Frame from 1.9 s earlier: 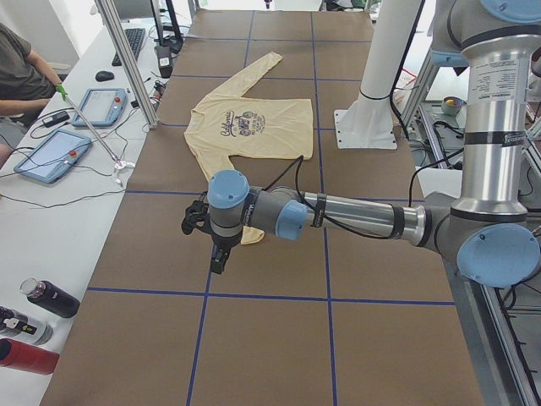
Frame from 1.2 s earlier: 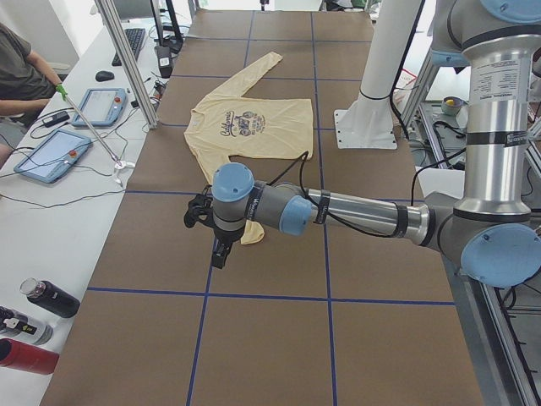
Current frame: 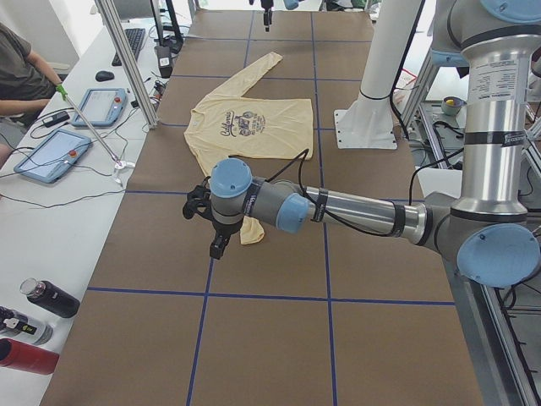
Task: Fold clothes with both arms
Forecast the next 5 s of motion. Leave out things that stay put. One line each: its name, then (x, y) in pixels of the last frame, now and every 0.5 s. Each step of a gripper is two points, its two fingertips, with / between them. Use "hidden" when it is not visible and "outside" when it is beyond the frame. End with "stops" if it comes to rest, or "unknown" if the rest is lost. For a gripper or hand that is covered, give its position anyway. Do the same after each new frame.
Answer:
robot's right gripper: (267, 31)/(270, 25) (268, 46)/(270, 40) (269, 52)/(272, 47) (270, 54)/(272, 49) (270, 54)/(272, 50) (271, 54)/(272, 52) (272, 53)/(272, 53) (269, 49)/(270, 49) (244, 56)/(244, 56) (223, 68)/(224, 68) (214, 78)/(214, 78)

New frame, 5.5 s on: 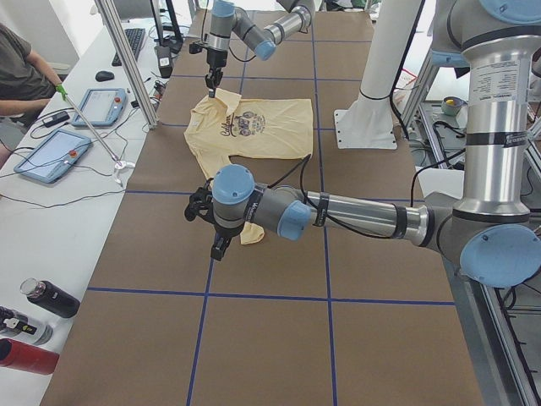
robot's left gripper: (221, 253)/(234, 227) (221, 254)/(235, 227) (221, 253)/(234, 227) (219, 247)/(232, 221) (223, 230)/(232, 204) (232, 234)/(241, 211) (236, 249)/(245, 228) (242, 250)/(249, 231) (241, 248)/(248, 231) (241, 247)/(247, 231) (244, 245)/(249, 233)
robot's right gripper: (212, 98)/(212, 98) (220, 112)/(220, 112) (222, 116)/(222, 116) (219, 115)/(225, 109) (228, 89)/(235, 85) (236, 71)/(244, 67) (239, 66)/(247, 62) stops

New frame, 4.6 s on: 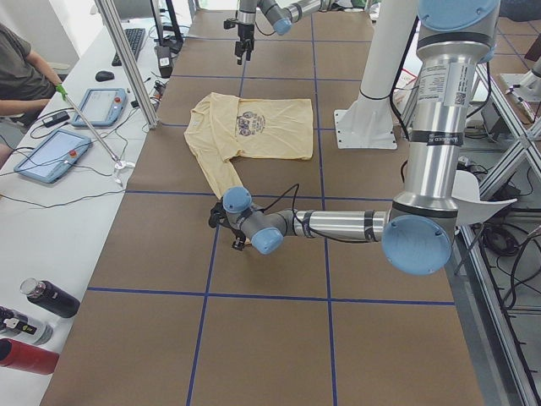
yellow long-sleeved shirt: (243, 139) (243, 138) (243, 138) (243, 137) (242, 132) (243, 130) stops
robot's left gripper: (242, 246)/(248, 231) (244, 245)/(249, 233) (251, 226)/(251, 226) (243, 181)/(243, 181) (227, 125)/(227, 125) (219, 97)/(219, 96) (218, 79)/(218, 78) (223, 73)/(224, 72) (225, 78)/(225, 77) (224, 77)/(224, 76) (223, 79)/(223, 69)
robot's right gripper: (239, 65)/(247, 61) (240, 65)/(247, 61) (240, 65)/(248, 61) (243, 62)/(251, 58) (245, 57)/(252, 52) (244, 52)/(251, 48) (243, 49)/(249, 44) (242, 49)/(249, 44) (242, 48)/(249, 43) (244, 45)/(250, 40) (245, 45)/(252, 40)

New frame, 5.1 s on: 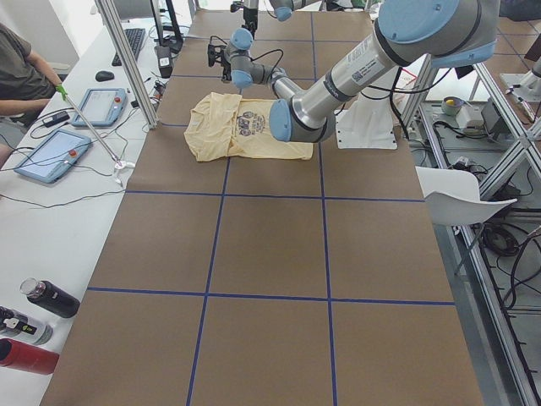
robot's left gripper: (223, 79)/(223, 68) (228, 89)/(228, 70) (236, 108)/(239, 88) (243, 124)/(246, 105) (244, 132)/(248, 113) (245, 131)/(249, 111) (245, 132)/(248, 112) stops
robot's right gripper: (245, 45)/(251, 40) (242, 53)/(251, 48) (256, 74)/(267, 70) (283, 89)/(293, 86) (301, 98)/(311, 94) (303, 98)/(312, 95) (304, 100)/(313, 96) (305, 101)/(314, 97) (306, 101)/(312, 98) (309, 100)/(309, 100) (309, 96)/(309, 96)

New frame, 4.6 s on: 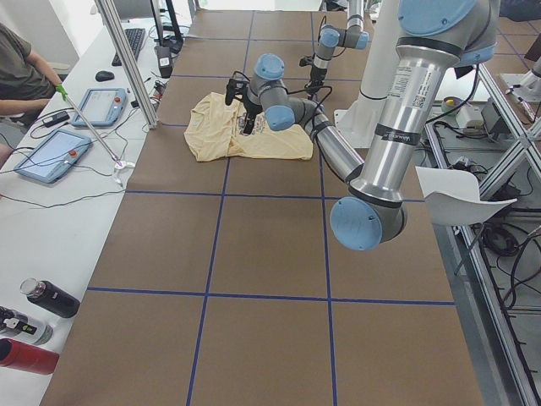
yellow long-sleeved shirt: (246, 128) (247, 127) (247, 126) (248, 126) (248, 126) (249, 126) (250, 125) (251, 124) (255, 125) (259, 125) (249, 126)
robot's left gripper: (245, 132)/(248, 112) (251, 136)/(250, 115) (283, 147)/(277, 129) (307, 154)/(301, 141) (311, 158)/(306, 147) (310, 160)/(306, 151) (307, 156)/(307, 156) (310, 150)/(310, 150) (331, 139)/(331, 139) (318, 124)/(318, 124) (276, 124)/(276, 124)
robot's right gripper: (309, 100)/(309, 100) (309, 95)/(309, 95) (311, 92)/(311, 92) (311, 91)/(311, 91) (311, 91)/(311, 91) (311, 91)/(311, 91) (311, 91)/(311, 91) (313, 88)/(313, 88) (320, 83)/(320, 83) (310, 75)/(310, 75) (275, 71)/(275, 71)

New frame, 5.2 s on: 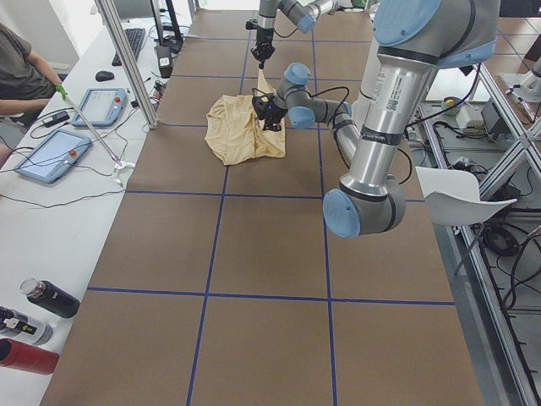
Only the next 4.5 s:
robot's left gripper: (265, 129)/(265, 129) (246, 134)/(246, 134) (230, 143)/(230, 143) (223, 146)/(222, 146) (218, 150)/(217, 150) (217, 154)/(217, 153) (213, 154)/(213, 151) (206, 151)/(204, 145) (210, 143)/(209, 136) (212, 143)/(211, 135)
robot's right gripper: (262, 69)/(262, 69) (238, 73)/(238, 73) (226, 79)/(226, 79) (226, 88)/(226, 88) (227, 90)/(227, 90) (226, 91)/(226, 91) (223, 91)/(224, 91) (214, 86)/(225, 82) (236, 85)/(247, 81) (253, 88)/(264, 85)

